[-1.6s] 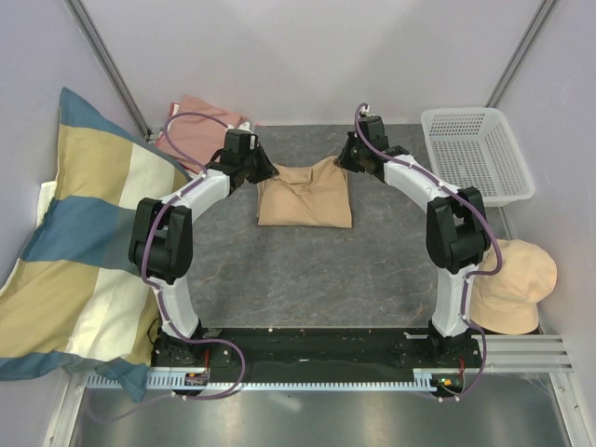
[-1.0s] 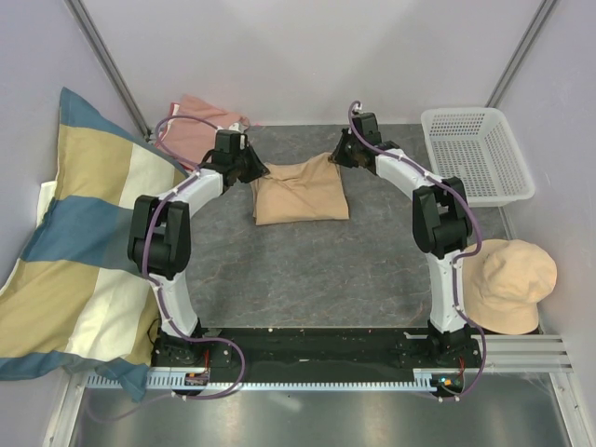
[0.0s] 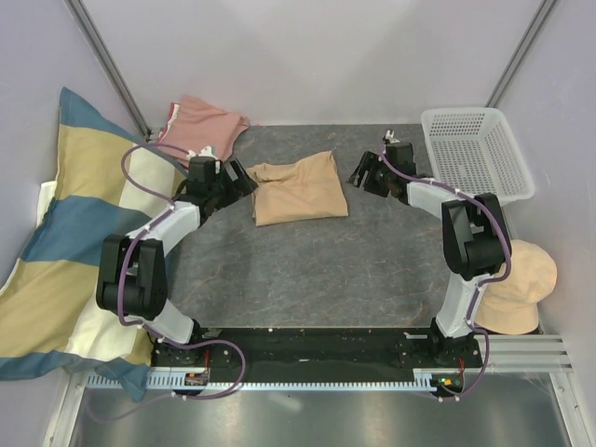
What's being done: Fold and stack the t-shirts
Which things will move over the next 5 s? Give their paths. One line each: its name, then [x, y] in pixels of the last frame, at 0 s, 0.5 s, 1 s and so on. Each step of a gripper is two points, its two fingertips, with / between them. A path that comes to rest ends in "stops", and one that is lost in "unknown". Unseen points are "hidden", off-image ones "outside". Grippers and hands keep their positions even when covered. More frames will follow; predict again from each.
tan t-shirt: [299, 190] [299, 190] [299, 190] [304, 198] [315, 239] [319, 257] [319, 259] [319, 259] [319, 259] [316, 257] [314, 256]
robot's left gripper: [234, 197]/[256, 185] [246, 213]/[269, 202] [257, 218]/[278, 209] [273, 225]/[281, 221] [282, 264]/[290, 262] [269, 294]/[286, 291] [258, 266]/[284, 260] [275, 251]/[302, 245] [291, 249]/[316, 245] [300, 252]/[324, 248] [303, 243]/[326, 238]
robot's right gripper: [349, 182]/[366, 188] [342, 194]/[358, 200] [336, 198]/[348, 202] [339, 216]/[339, 216] [351, 263]/[351, 263] [361, 279]/[380, 286] [347, 247]/[375, 253] [324, 259]/[350, 262] [326, 277]/[350, 281] [322, 274]/[346, 279] [322, 274]/[346, 279]

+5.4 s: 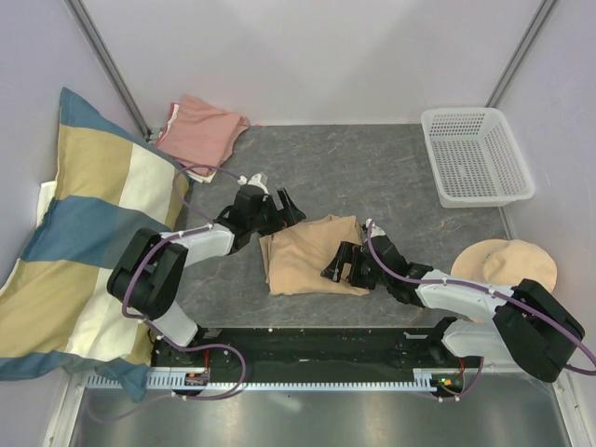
robot's left gripper: [282, 224]/[304, 216] [268, 199]/[291, 191] [277, 227]/[300, 221] [298, 249]/[321, 246] [281, 275]/[304, 272] [281, 275]/[303, 272] [278, 277]/[300, 273] [275, 273]/[299, 269] [284, 230]/[310, 227] [288, 215]/[314, 213] [267, 272]/[291, 269]
robot's right gripper: [323, 274]/[346, 279] [323, 274]/[346, 279] [326, 276]/[351, 281] [325, 254]/[351, 259] [321, 243]/[349, 247] [310, 244]/[338, 246] [324, 229]/[351, 232] [336, 208]/[365, 211] [346, 255]/[375, 258] [346, 273]/[375, 276] [341, 231]/[373, 235]

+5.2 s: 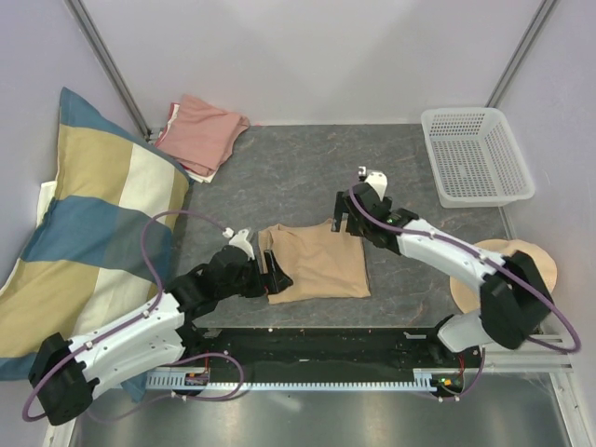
tan t-shirt: [316, 262] [318, 262] [321, 262] [323, 261] [323, 258] [324, 256] [325, 255] [325, 255] [325, 256] [325, 258] [331, 261]
robot's left gripper: [267, 284]/[291, 281] [281, 314]/[308, 314] [286, 309]/[314, 306] [277, 291]/[305, 284] [268, 264]/[296, 257] [279, 235]/[307, 231] [266, 246]/[295, 243] [258, 258]/[287, 254] [253, 263]/[281, 258] stops
robot's right gripper: [337, 222]/[368, 225] [315, 203]/[343, 203] [308, 212]/[335, 211] [322, 231]/[349, 230] [332, 245]/[359, 247] [342, 254]/[371, 258] [353, 227]/[383, 233] [317, 226]/[344, 229] [296, 239]/[322, 242] [315, 248]/[343, 251] [334, 262]/[363, 265]

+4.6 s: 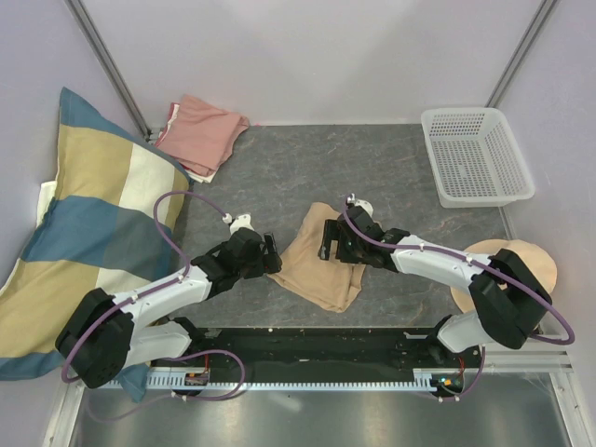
tan t-shirt: [325, 258] [332, 262] [337, 264] [337, 264] [338, 265] [340, 266] [343, 267] [343, 267] [343, 267] [350, 274] [357, 284]
robot's left gripper: [252, 266]/[280, 261] [252, 267]/[280, 262] [252, 268]/[280, 263] [254, 265]/[282, 260] [255, 266]/[283, 261] [258, 265]/[286, 261] [293, 218]/[318, 222] [311, 228]/[329, 240] [314, 243]/[328, 253] [332, 255]/[345, 269] [338, 272]/[338, 272]
robot's right gripper: [320, 253]/[348, 256] [339, 263]/[369, 265] [357, 258]/[388, 257] [364, 247]/[397, 246] [369, 273]/[401, 276] [374, 279]/[405, 285] [378, 263]/[409, 273] stops

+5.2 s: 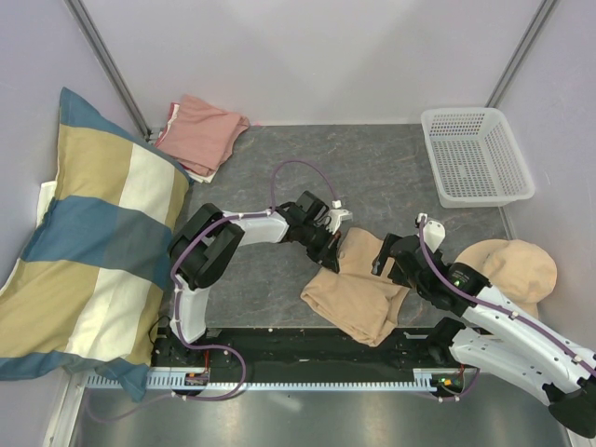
tan t-shirt: [359, 286] [309, 232] [304, 228] stops
robot's left gripper: [337, 271]/[337, 271] [288, 227]/[288, 227] [263, 225]/[289, 230] [269, 228]/[294, 231] stops
robot's right gripper: [374, 263]/[405, 272] [372, 264]/[403, 273] [363, 263]/[393, 270] [336, 241]/[366, 244] [307, 219]/[336, 220] [314, 215]/[342, 217] [317, 223]/[345, 226] [324, 207]/[348, 215] [317, 217]/[336, 225] [306, 212]/[323, 220] [307, 221]/[325, 230]

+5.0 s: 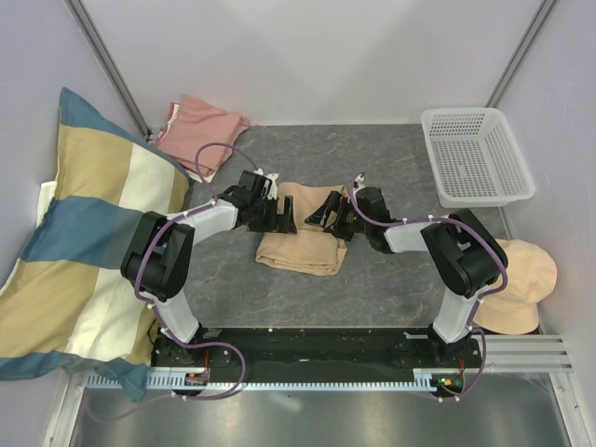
tan t-shirt: [304, 229] [306, 227] [308, 229] [307, 229] [274, 175] [247, 156] [226, 143] [205, 130] stops
robot's left gripper: [272, 231]/[296, 232] [282, 226]/[305, 226] [298, 227]/[305, 227] [299, 226]/[300, 226] [271, 164]/[272, 165] [238, 145]/[239, 145] [204, 125]/[205, 125] [173, 114]/[175, 114] [159, 106]/[188, 112] [158, 87]/[190, 90] [183, 135]/[211, 134]
robot's right gripper: [307, 221]/[325, 230] [308, 221]/[326, 230] [308, 220]/[326, 230] [319, 218]/[341, 225] [336, 224]/[360, 230] [332, 240]/[356, 245] [326, 245]/[349, 250] [320, 241]/[342, 246] [315, 242]/[337, 246] [312, 249]/[334, 252] [304, 233]/[327, 236]

